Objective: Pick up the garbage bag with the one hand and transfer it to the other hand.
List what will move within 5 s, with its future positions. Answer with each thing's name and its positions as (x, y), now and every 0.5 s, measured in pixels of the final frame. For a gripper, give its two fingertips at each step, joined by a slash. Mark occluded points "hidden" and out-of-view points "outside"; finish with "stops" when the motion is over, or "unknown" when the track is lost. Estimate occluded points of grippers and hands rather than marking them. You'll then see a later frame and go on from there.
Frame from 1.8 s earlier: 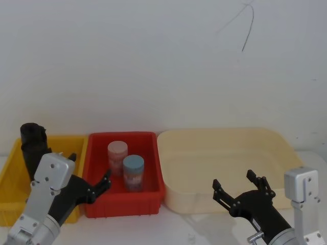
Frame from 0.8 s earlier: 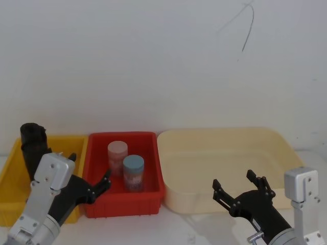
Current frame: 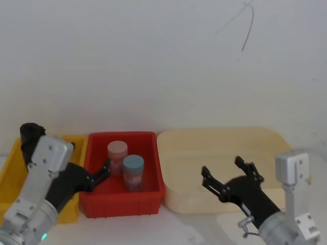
robot's left gripper: (79, 145)/(113, 162) (32, 148)/(72, 162) outside/(25, 174) outside/(20, 165) outside/(37, 158) (7, 153)/(43, 157) (24, 146)/(57, 150) (31, 142)/(64, 146) (34, 141)/(66, 145) stops
robot's right gripper: (207, 167)/(239, 157) (165, 145)/(196, 133) (129, 144)/(161, 131) (111, 145)/(142, 132) (112, 144)/(142, 131) (115, 146)/(144, 132) (119, 152)/(147, 138) (118, 161)/(145, 147) (115, 157)/(142, 144) (115, 161)/(141, 146) (114, 164)/(139, 148)

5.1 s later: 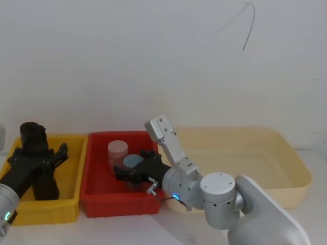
black garbage bag roll: (40, 171) (40, 171) (42, 171) (46, 169) (47, 169) (49, 165) (58, 145) (80, 121) (102, 96) (137, 96) (163, 96)
jar with blue lid: (133, 173) (132, 174) (131, 174) (131, 174) (131, 174) (131, 169) (136, 149) (164, 126) (191, 103) (207, 142) (216, 164)
robot's left gripper: (35, 140)/(67, 145) (35, 140)/(67, 144) (36, 140)/(66, 144) (42, 141)/(61, 143) (42, 141)/(60, 143) (44, 140)/(62, 142) (49, 109)/(67, 112) (66, 69)/(84, 74) (99, 62)/(115, 67) (139, 62)/(153, 67) (169, 62)/(180, 67)
robot's right gripper: (114, 165)/(139, 149) (115, 165)/(136, 151) (117, 163)/(133, 152) (117, 163)/(133, 152) (117, 163)/(133, 152) (117, 161)/(133, 151) (119, 134)/(136, 124) (142, 92)/(160, 84) (180, 86)/(199, 79) (212, 107)/(231, 102) (217, 117)/(245, 110)

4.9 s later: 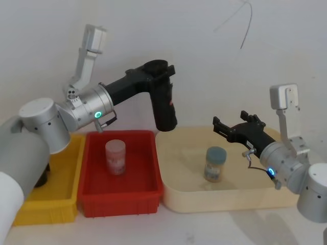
black garbage bag roll: (161, 95) (171, 96) (173, 96) (173, 97) (174, 97) (174, 97) (173, 98) (173, 99) (172, 99) (173, 98) (185, 97)
robot's left gripper: (166, 62)/(178, 67) (176, 62)/(188, 67) (179, 62)/(190, 68) (180, 63)/(191, 68) (180, 63)/(191, 68) (180, 63)/(191, 68) (180, 63)/(191, 68) (180, 63)/(191, 68) (180, 63)/(191, 68) (179, 62)/(193, 69) (176, 61)/(196, 71)
robot's right gripper: (217, 116)/(243, 110) (218, 119)/(246, 113) (207, 119)/(233, 111) (183, 114)/(209, 101) (170, 108)/(198, 91) (157, 107)/(184, 88) (152, 105)/(177, 86) (155, 100)/(170, 89) (155, 99)/(169, 88) (154, 99)/(169, 89) (163, 96)/(177, 86)

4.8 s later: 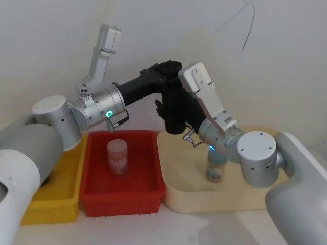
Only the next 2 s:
black garbage bag roll: (173, 97) (203, 96) (226, 105) (242, 129) (254, 148)
robot's right gripper: (156, 98)/(171, 88) (180, 91)/(195, 82) (222, 92)/(237, 85) (234, 93)/(256, 84) (235, 95)/(264, 83)

